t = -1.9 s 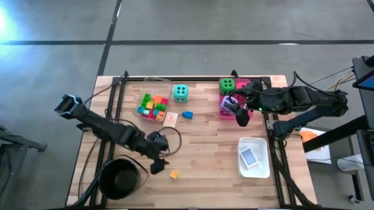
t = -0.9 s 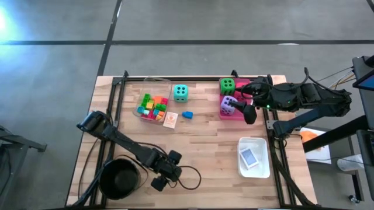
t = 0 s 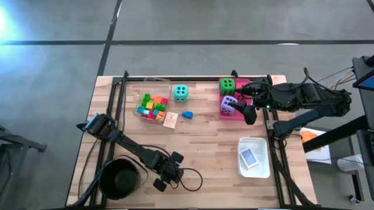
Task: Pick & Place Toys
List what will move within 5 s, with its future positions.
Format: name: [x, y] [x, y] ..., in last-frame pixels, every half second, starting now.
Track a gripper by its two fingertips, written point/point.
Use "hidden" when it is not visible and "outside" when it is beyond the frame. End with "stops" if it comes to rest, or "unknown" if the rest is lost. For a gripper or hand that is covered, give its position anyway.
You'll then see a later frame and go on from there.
robot's left gripper: [177, 172]/[173, 178] [176, 173]/[174, 177] [176, 160]/[174, 165] [173, 114]/[177, 116] [152, 99]/[157, 100] [152, 106]/[156, 107] [150, 110]/[155, 111] [148, 112]/[152, 114] [148, 113]/[152, 114] [148, 112]/[152, 113] [145, 110]/[156, 114]
robot's right gripper: [229, 104]/[234, 92] [229, 104]/[234, 92] [229, 104]/[235, 91] [228, 97]/[234, 83] [227, 101]/[233, 87] stops

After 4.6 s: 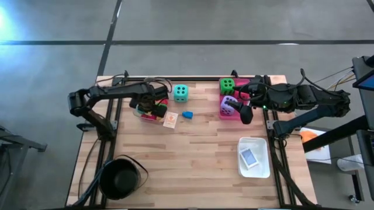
yellow toy block: hidden hidden [145, 116] [144, 117] [144, 117] [144, 117] [144, 117] [144, 117] [137, 111] [133, 109] [133, 109]
clear container of blocks: [154, 101] [154, 101] [154, 101] [154, 101] [154, 101] [154, 101] [154, 101] [154, 101] [150, 99] [146, 98] [146, 98]
robot's left gripper: [148, 112]/[152, 113] [144, 110]/[156, 114] [144, 109]/[156, 111] [143, 106]/[155, 108] [164, 105]/[174, 109] [170, 113]/[174, 114] [168, 115]/[168, 115] [166, 117]/[166, 117] [157, 116]/[157, 116] [152, 114]/[152, 114] [168, 116]/[170, 117]

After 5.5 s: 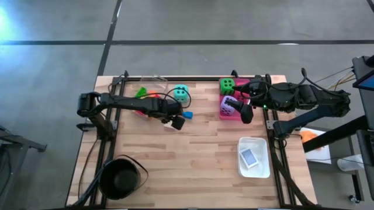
orange card box: [171, 120] [171, 120] [171, 120] [172, 120] [174, 120] [176, 119] [181, 117] [188, 114] [188, 115] [186, 118] [194, 120]
robot's left gripper: [167, 118]/[176, 122] [165, 120]/[177, 124] [165, 121]/[176, 125] [165, 123]/[176, 127] [166, 123]/[175, 127] [169, 123]/[178, 126] [179, 120]/[185, 123] [188, 118]/[187, 119] [188, 120]/[185, 121] [187, 123]/[182, 125] [185, 126]/[180, 126]
robot's right gripper: [226, 101]/[232, 89] [226, 102]/[231, 90] [226, 103]/[231, 90] [226, 103]/[231, 90] [226, 102]/[231, 90] [226, 102]/[231, 89] [220, 116]/[219, 99] [202, 115]/[200, 97] [195, 117]/[188, 101] [191, 114]/[189, 109] [193, 117]/[191, 115]

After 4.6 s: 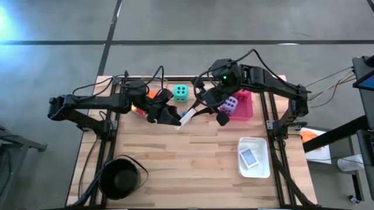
orange card box: [185, 119] [197, 120] [208, 120] [217, 121] hidden [255, 159] [252, 161] [250, 160] [249, 158] stops
robot's left gripper: [186, 124]/[181, 126] [185, 126]/[180, 126] [182, 125]/[177, 126] [181, 119]/[178, 120] [179, 106]/[180, 105] [179, 106]/[180, 105] [179, 106]/[180, 105] [177, 108]/[179, 107] stops
robot's right gripper: [191, 114]/[190, 111] [194, 119]/[192, 116] [207, 125]/[205, 123] [228, 124]/[228, 122] [252, 136]/[253, 134] [255, 155]/[256, 153] [253, 158]/[253, 157] [250, 155]/[249, 154] stops

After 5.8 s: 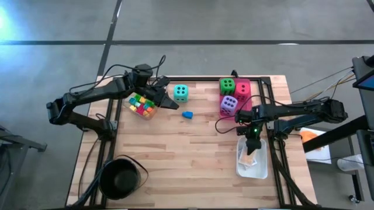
robot's left gripper: [177, 109]/[179, 108] [177, 109]/[178, 108] [177, 110]/[178, 108] [177, 110]/[178, 108] [177, 110]/[178, 108] [177, 109]/[178, 108] [163, 105]/[171, 109] [162, 103]/[170, 109] [174, 105]/[180, 115] [181, 108]/[188, 118] [183, 108]/[192, 116]
robot's right gripper: [248, 155]/[247, 151] [247, 154]/[247, 149] [246, 152]/[247, 147] [245, 152]/[246, 146] [248, 154]/[248, 148] [248, 152]/[248, 145] [241, 148]/[240, 141] [232, 130]/[232, 122] [231, 128]/[230, 120] stops

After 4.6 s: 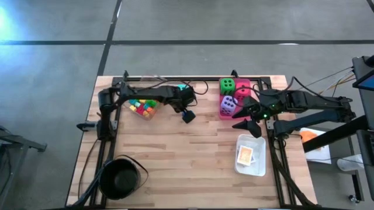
blue toy block: [188, 115] [188, 115] [188, 115] [188, 115] [188, 115] [186, 112] hidden hidden [144, 104] [142, 104] [141, 105]
robot's left gripper: [182, 108]/[189, 117] [183, 108]/[193, 115] [182, 111]/[193, 115] [182, 113]/[193, 117] [183, 114]/[191, 117] [183, 114]/[191, 118] [173, 99]/[182, 103] [147, 88]/[157, 91] [138, 101]/[148, 103] [134, 104]/[144, 104] [134, 107]/[144, 107]

